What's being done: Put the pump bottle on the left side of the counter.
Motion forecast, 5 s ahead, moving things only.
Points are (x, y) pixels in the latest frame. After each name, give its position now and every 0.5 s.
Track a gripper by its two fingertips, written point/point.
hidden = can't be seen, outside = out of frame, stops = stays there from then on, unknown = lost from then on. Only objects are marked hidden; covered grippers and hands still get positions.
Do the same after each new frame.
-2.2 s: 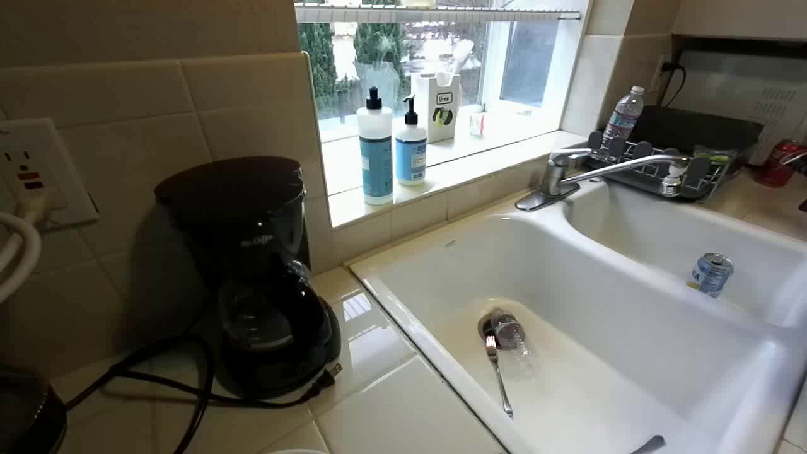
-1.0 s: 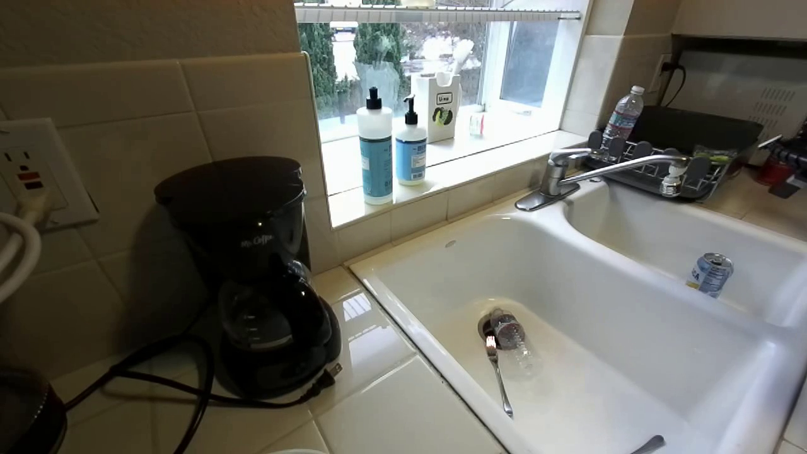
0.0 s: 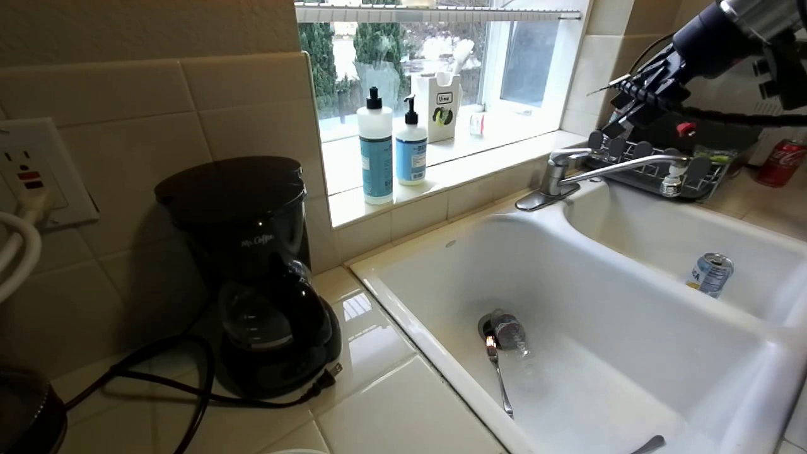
small pump bottle with blue label: (411, 148) (411, 148) (411, 148) (411, 148) (411, 148) (411, 148) (411, 148) (411, 148) (411, 148) (409, 147) (430, 135)
black robot gripper: (607, 134)/(603, 124) (584, 123)/(580, 113) (539, 107)/(536, 98) (489, 97)/(484, 89) (481, 96)/(476, 87) (456, 104)/(452, 95) (432, 112)/(428, 103) (412, 119)/(408, 110) (409, 120)/(406, 112) (405, 117)/(403, 111) (427, 105)/(424, 98)

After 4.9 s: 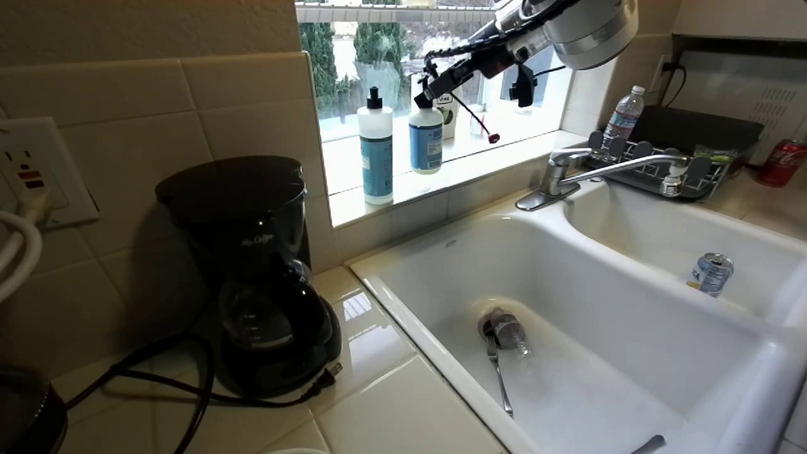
small pump bottle with blue label: (426, 134) (458, 144) (447, 187) (428, 202) (405, 197) (393, 229) (391, 236) (391, 244) (388, 258) (378, 272) (365, 274)
black robot gripper: (422, 103)/(420, 97) (455, 112)/(453, 105) (444, 146)/(442, 138) (426, 156)/(424, 148) (405, 149)/(403, 141) (389, 187)/(387, 179) (388, 195)/(385, 187) (387, 204)/(385, 196) (382, 222)/(380, 214) (372, 240)/(369, 232) (360, 242)/(355, 233)

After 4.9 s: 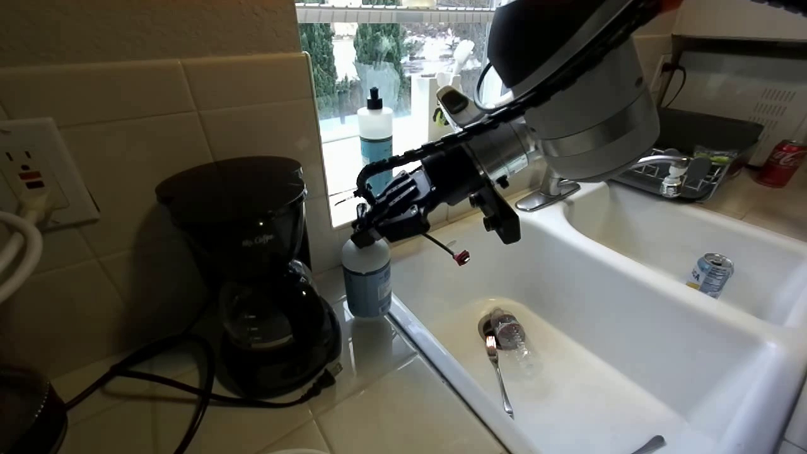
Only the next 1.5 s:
small pump bottle with blue label: (367, 271) (359, 282) stops
black robot gripper: (362, 241)/(358, 233) (354, 245)/(348, 231) (352, 226)/(347, 200) (386, 214)/(381, 184)

